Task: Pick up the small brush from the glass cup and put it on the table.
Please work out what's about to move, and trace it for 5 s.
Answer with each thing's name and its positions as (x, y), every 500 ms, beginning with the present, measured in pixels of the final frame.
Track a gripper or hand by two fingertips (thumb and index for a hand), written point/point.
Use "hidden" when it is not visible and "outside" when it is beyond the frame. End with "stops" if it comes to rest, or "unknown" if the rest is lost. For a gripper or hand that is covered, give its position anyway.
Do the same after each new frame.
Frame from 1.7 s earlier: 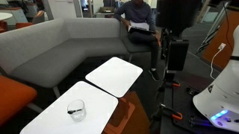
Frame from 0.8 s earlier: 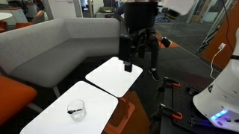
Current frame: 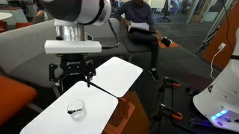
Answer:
human hand on the right: (156, 36)/(160, 41) (156, 36)/(160, 41) (156, 36)/(160, 41) (156, 36)/(160, 41) (156, 36)/(160, 41) (156, 36)/(161, 41) (156, 36)/(161, 41) (156, 36)/(160, 41) (156, 36)/(160, 41) (156, 36)/(160, 41) (153, 33)/(156, 36)
gripper: (87, 86)/(63, 91) (72, 106)/(51, 105) (68, 110)/(55, 106) (78, 105)/(67, 100) (78, 102)/(72, 99) (80, 104)/(73, 101) (79, 104)/(73, 101) (78, 103)/(71, 101) (77, 103)/(72, 102) (77, 103)/(72, 102) (83, 106)/(71, 102)

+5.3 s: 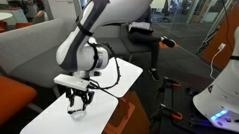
small black brush: (75, 111) (71, 111) (69, 111) (66, 111) (64, 112) (64, 112) (64, 112) (63, 113) (61, 115) (58, 114) (56, 109)
clear glass cup: (77, 111) (74, 110) (72, 111) (70, 111) (69, 112) (68, 112) (68, 112) (68, 113) (65, 115) stops
human hand on the right: (150, 29)/(152, 32) outside outside outside (148, 24)/(151, 26) (148, 24)/(152, 26) (149, 24)/(153, 26) (149, 24)/(154, 25) (149, 24)/(153, 26) (148, 23)/(151, 25) (148, 23)/(150, 25)
gripper: (84, 109)/(72, 105) (79, 109)/(72, 107) (77, 108)/(71, 105) (79, 105)/(73, 103) (74, 108)/(68, 106) (70, 109)/(64, 107) (71, 109)/(65, 106) (68, 113)/(65, 111) (65, 114)/(63, 113) (60, 115)/(58, 114) (56, 108)/(53, 108)

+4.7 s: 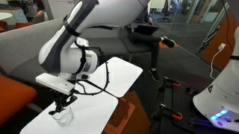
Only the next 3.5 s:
small black brush: (56, 111) (55, 107) (84, 105) (99, 102) (98, 107) (97, 111) stops
gripper: (60, 111)/(59, 110) (58, 107)/(55, 106) (90, 102)/(88, 102) (103, 97)/(101, 97) (100, 102)/(99, 102) (101, 107)/(93, 106) (94, 103)/(78, 100) (101, 106)/(83, 102)

